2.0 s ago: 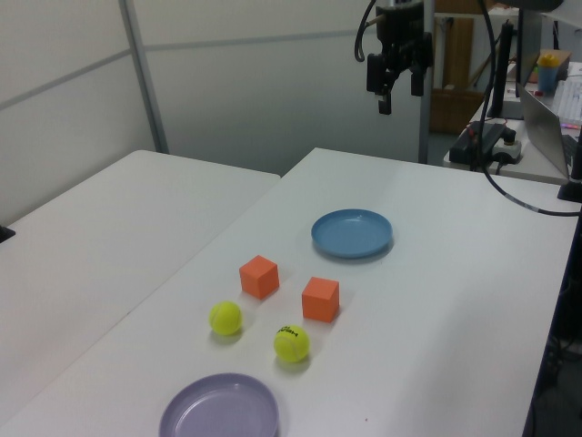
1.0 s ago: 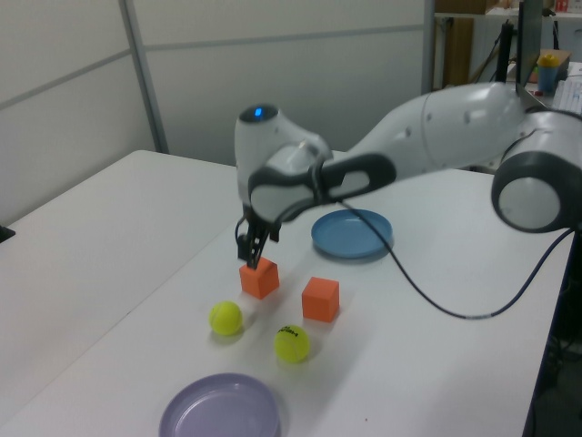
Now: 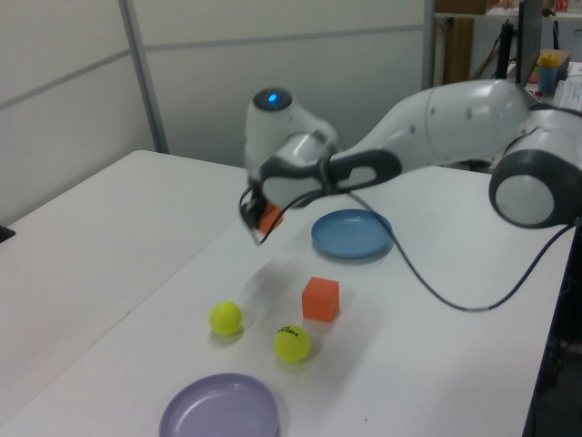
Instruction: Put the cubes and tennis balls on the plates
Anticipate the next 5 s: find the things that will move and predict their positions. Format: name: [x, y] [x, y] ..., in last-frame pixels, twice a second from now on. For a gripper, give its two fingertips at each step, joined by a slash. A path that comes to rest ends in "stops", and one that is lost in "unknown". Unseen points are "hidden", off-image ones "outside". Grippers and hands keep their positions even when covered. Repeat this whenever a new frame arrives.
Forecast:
orange cube: [265, 216] [332, 203] [340, 220] stops
orange cube: [321, 300] [321, 300] [321, 300] [321, 300] [321, 300] [319, 282] [354, 228] [362, 225] [355, 234] stops
gripper: [272, 209]/[257, 226] [337, 197]/[322, 213] [354, 203]/[333, 226] [344, 220]/[328, 249] [334, 274]/[323, 306] [327, 282]/[319, 305] [362, 213]/[352, 230] [359, 209]/[343, 234] [287, 234]/[269, 261] [238, 275]/[222, 307] [232, 299]/[222, 330]

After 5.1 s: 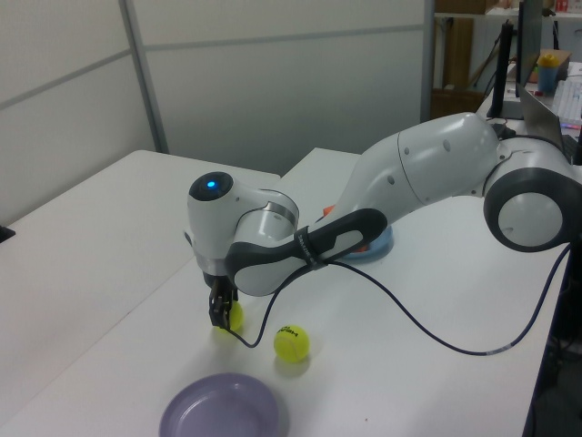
yellow tennis ball: [226, 317] [222, 308] [224, 361] [226, 418] [231, 434] stops
yellow tennis ball: [292, 344] [292, 344] [292, 344] [292, 344] [292, 344] [292, 344] [290, 343] [268, 337] [235, 369] [227, 407] [237, 393]
gripper: [233, 300]/[225, 327] [227, 295]/[220, 318] [229, 343]/[222, 371] [228, 387]/[219, 430] [251, 306]/[242, 349] [291, 302]/[285, 341] [303, 321]/[300, 358] [277, 319]/[274, 347] [235, 354]/[228, 392] [266, 299]/[259, 341] [313, 185]/[299, 216]

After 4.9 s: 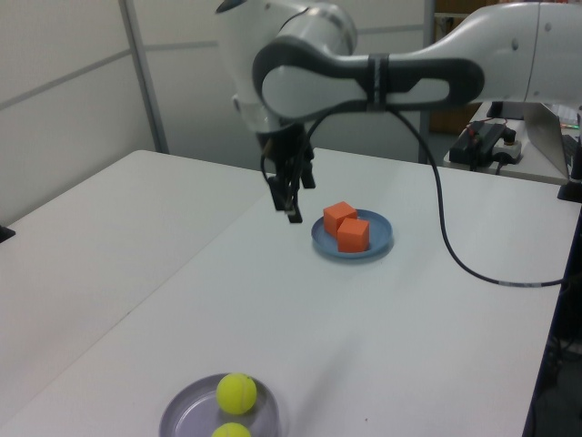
gripper: [308, 190]/[296, 223] [352, 154]/[333, 180] [366, 141]/[343, 167] [382, 138]/[358, 162] stops

